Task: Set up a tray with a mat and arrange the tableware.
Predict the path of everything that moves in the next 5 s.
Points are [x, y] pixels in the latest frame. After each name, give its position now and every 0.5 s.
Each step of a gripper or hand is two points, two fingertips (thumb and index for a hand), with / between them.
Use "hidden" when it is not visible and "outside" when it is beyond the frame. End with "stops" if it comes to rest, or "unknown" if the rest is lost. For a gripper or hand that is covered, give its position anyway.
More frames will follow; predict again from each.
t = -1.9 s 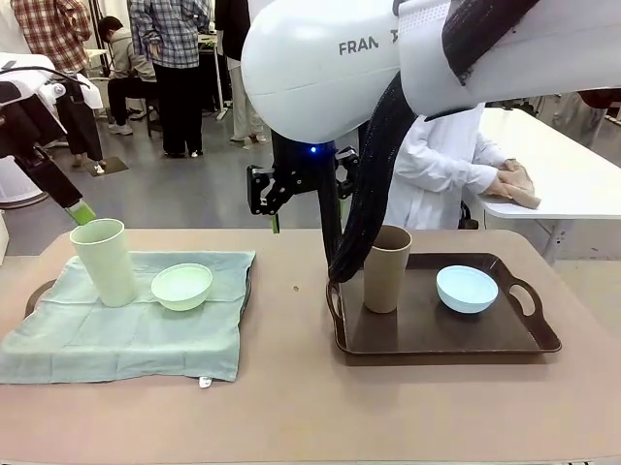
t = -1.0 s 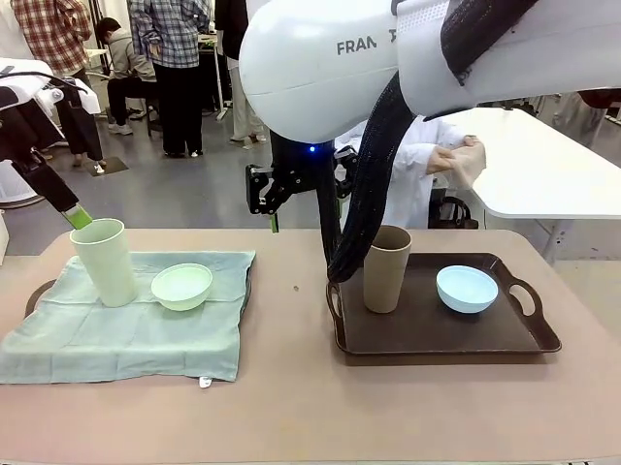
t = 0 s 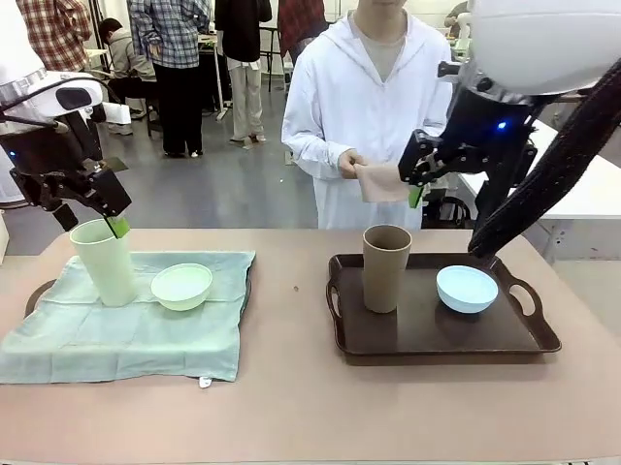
beige cloth mat: [392, 182] [402, 196] [406, 199] [410, 203] [410, 205] [398, 203] [383, 201] [387, 200] [411, 194] [408, 199] [406, 205]
hand on the left: [367, 164]/[364, 171] [372, 172]/[367, 178] [373, 176]/[368, 182] [374, 180]/[368, 186] [372, 183]/[367, 188] [359, 182]/[355, 188] [344, 180]/[340, 186] [347, 183]/[344, 189] [368, 194]/[365, 201] [381, 183]/[377, 191] [394, 172]/[390, 181]
hand on the right: [419, 165]/[420, 173] [428, 177]/[436, 183] [433, 181]/[441, 186] [438, 185]/[447, 190] [438, 187]/[449, 191] [426, 182]/[437, 188] [413, 179]/[421, 185] [418, 177]/[425, 183] [434, 159]/[443, 167] [424, 161]/[433, 169] [414, 162]/[423, 170]
robot's left gripper: [123, 234]/[76, 228] [106, 223]/[63, 223] [43, 182]/[31, 212] [13, 188]/[11, 230] [13, 189]/[11, 231] outside outside outside outside [22, 185]/[16, 221] [131, 234]/[109, 231]
robot's right gripper: [476, 208]/[414, 203] [496, 204]/[436, 190] [575, 197]/[544, 149] outside/[617, 164] outside outside outside outside outside outside outside

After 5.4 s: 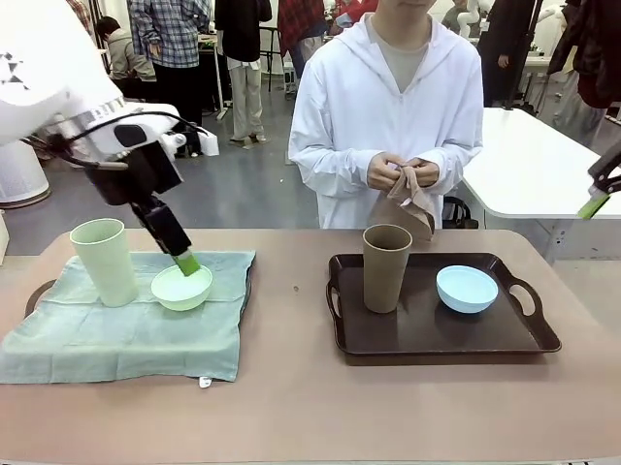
beige cloth mat: [404, 209] [405, 210] [413, 214] [413, 211] [392, 191] [392, 183] [393, 196] [401, 207] [404, 213] [402, 212] [406, 199]
hand on the left: [404, 163]/[401, 173] [393, 169]/[389, 177] [371, 173]/[367, 180] [349, 162]/[345, 168] [363, 129]/[361, 135] [393, 114]/[394, 120] [400, 139]/[399, 144] [393, 161]/[393, 168] [402, 166]/[402, 176] [404, 166]/[404, 179] [404, 150]/[406, 163]
hand on the right: [406, 164]/[414, 171] [419, 166]/[428, 173] [444, 169]/[452, 175] [461, 186]/[469, 192] [434, 199]/[436, 211] [425, 184]/[417, 208] [442, 153]/[412, 182] [435, 161]/[426, 175] [426, 168]/[429, 175] [414, 166]/[418, 174] [414, 147]/[418, 156]
robot's left gripper: [190, 270]/[172, 251] [207, 272]/[190, 250] [226, 266]/[214, 242] [321, 280]/[314, 256] [339, 290]/[338, 264] [343, 292]/[344, 264] [349, 291]/[358, 258] [357, 286]/[356, 255] [358, 295]/[355, 265] [359, 294]/[356, 264] [359, 289]/[355, 261]
robot's right gripper: outside/[587, 216] outside/[577, 236] outside/[566, 229] [588, 255]/[529, 241] [555, 263]/[502, 253] [555, 261]/[502, 253] [541, 264]/[490, 261] [535, 273]/[486, 269] [529, 277]/[481, 271] [528, 277]/[480, 271] [515, 287]/[469, 282]

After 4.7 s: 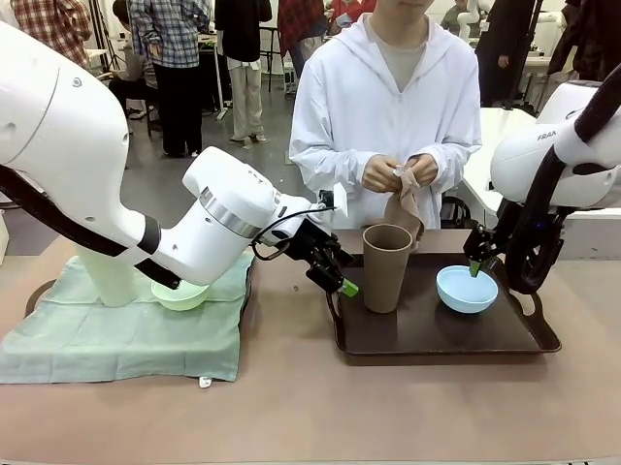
tall brown cup: [385, 269] [385, 269] [385, 269] [386, 270] [388, 270] [390, 270] [391, 269] [400, 245] [415, 204] [419, 194] [419, 197]
light blue bowl: [467, 289] [467, 289] [467, 289] [467, 289] [466, 289] [464, 289] [462, 288] [477, 263] [506, 228] [518, 216] [517, 217]
beige cloth mat: [402, 211] [408, 191] [410, 185] [409, 201] [406, 207] [406, 209] [411, 203] [419, 173] [425, 167] [418, 189] [430, 232]
hand on the left: [400, 167]/[401, 181] [406, 139]/[410, 151] [411, 130]/[416, 142] [404, 156]/[404, 167] [410, 160]/[400, 183] [406, 163]/[399, 178] [395, 155]/[391, 164] [382, 118]/[383, 126] [339, 103]/[340, 112] [322, 143]/[322, 152] [330, 211]/[329, 223]
hand on the right: [408, 165]/[412, 173] [418, 134]/[421, 144] [425, 123]/[427, 133] [426, 146]/[428, 155] [420, 157]/[426, 165] [415, 161]/[424, 168] [428, 154]/[436, 160] [451, 117]/[461, 123] [505, 98]/[507, 107] [521, 131]/[521, 143] [534, 207]/[541, 215]
robot's left gripper: [357, 293]/[354, 264] [364, 288]/[360, 261] [372, 296]/[368, 269] [383, 300]/[379, 272] [396, 301]/[394, 288] [396, 296]/[395, 284] [395, 299]/[393, 280] [401, 288]/[397, 264] [427, 234]/[421, 207] stops
robot's right gripper: [521, 280]/[474, 275] [513, 289]/[468, 284] [514, 287]/[469, 282] [512, 289]/[468, 282] [494, 290]/[479, 288] [487, 290]/[485, 290] [487, 289]/[485, 289] [498, 271]/[496, 271] [549, 216]/[547, 216] stops

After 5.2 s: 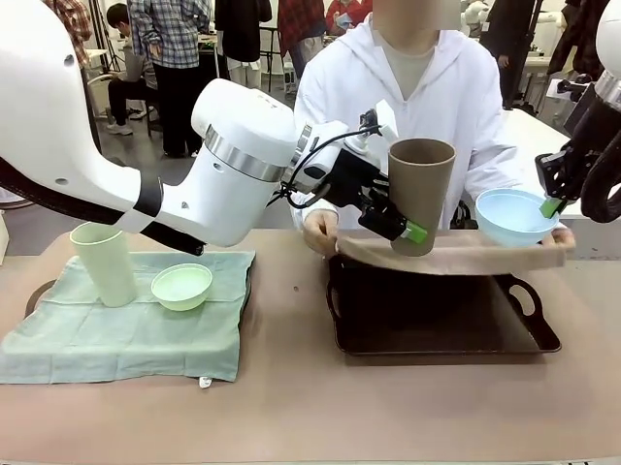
tall brown cup: [419, 197] [419, 197] [419, 197] [419, 197] [419, 197] [419, 197] [408, 219] [395, 248] [399, 254] [401, 260] [401, 264]
light blue bowl: [517, 217] [517, 217] [517, 217] [517, 217] [517, 217] [517, 217] [502, 241] [483, 270] [481, 280] [479, 285] [477, 287]
beige cloth mat: [441, 252] [441, 308] [438, 324] stops
hand on the left: [333, 237]/[332, 252] [339, 312]/[332, 327] [324, 268]/[317, 286] [334, 251]/[325, 256] [324, 228]/[317, 234] outside outside outside outside outside outside
hand on the right: [546, 240]/[557, 246] [575, 318]/[592, 326] [517, 273]/[533, 282] [493, 250]/[502, 254] [474, 224]/[482, 230] outside outside outside outside outside outside
robot's left gripper: [426, 237]/[420, 210] [426, 237]/[420, 210] [426, 237]/[420, 210] [426, 237]/[420, 210] [426, 237]/[420, 210] [426, 237]/[420, 210] [416, 250]/[411, 222] [400, 282]/[397, 257] [405, 286]/[402, 261] [409, 295]/[406, 270] [408, 298]/[406, 273]
robot's right gripper: [549, 215]/[547, 215] [549, 215]/[547, 215] [549, 215]/[547, 215] [549, 215]/[547, 215] [549, 215]/[547, 215] [549, 215]/[547, 215] [537, 229]/[535, 229] [511, 271]/[510, 270] [508, 285]/[506, 284] [505, 284]/[503, 284] [502, 286]/[501, 286]

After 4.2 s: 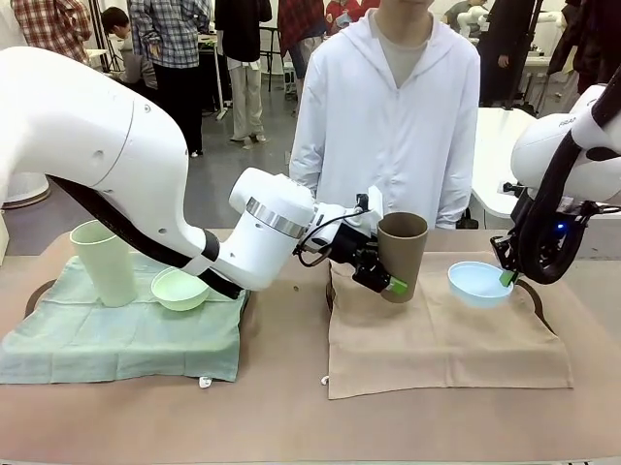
tall brown cup: [401, 257] [401, 262] [401, 266] stops
robot's left gripper: [407, 290]/[404, 265] [408, 296]/[406, 271] [407, 300]/[405, 275] [405, 303]/[403, 275] [400, 296]/[398, 268] [377, 301]/[376, 275] [349, 289]/[340, 269] [325, 266]/[293, 253] [340, 238]/[298, 230] [334, 250]/[293, 242] [334, 250]/[294, 241]
robot's right gripper: [507, 285]/[505, 285] [504, 283]/[502, 283] [502, 288]/[500, 288] [519, 288]/[485, 284] [523, 285]/[487, 280] [539, 274]/[495, 269] [558, 255]/[511, 251] [569, 242]/[521, 241] stops

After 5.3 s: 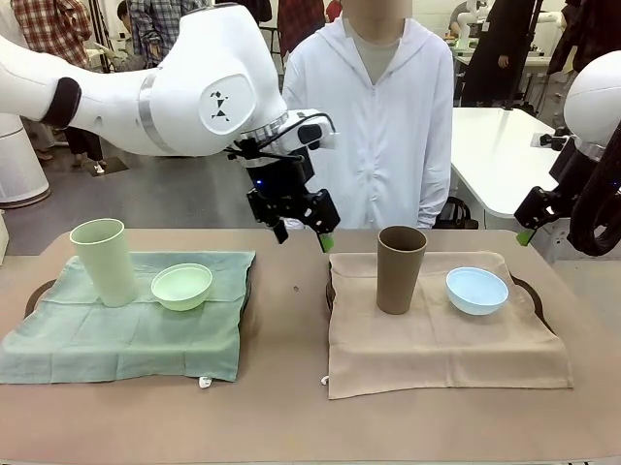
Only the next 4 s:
robot's left gripper: [327, 249]/[286, 242] [220, 224]/[182, 233] [125, 202]/[99, 226] [96, 212]/[78, 239] [80, 216]/[64, 247] outside outside outside outside
robot's right gripper: [571, 244]/[523, 243] [587, 253]/[539, 246] outside/[592, 235] outside outside outside outside outside outside

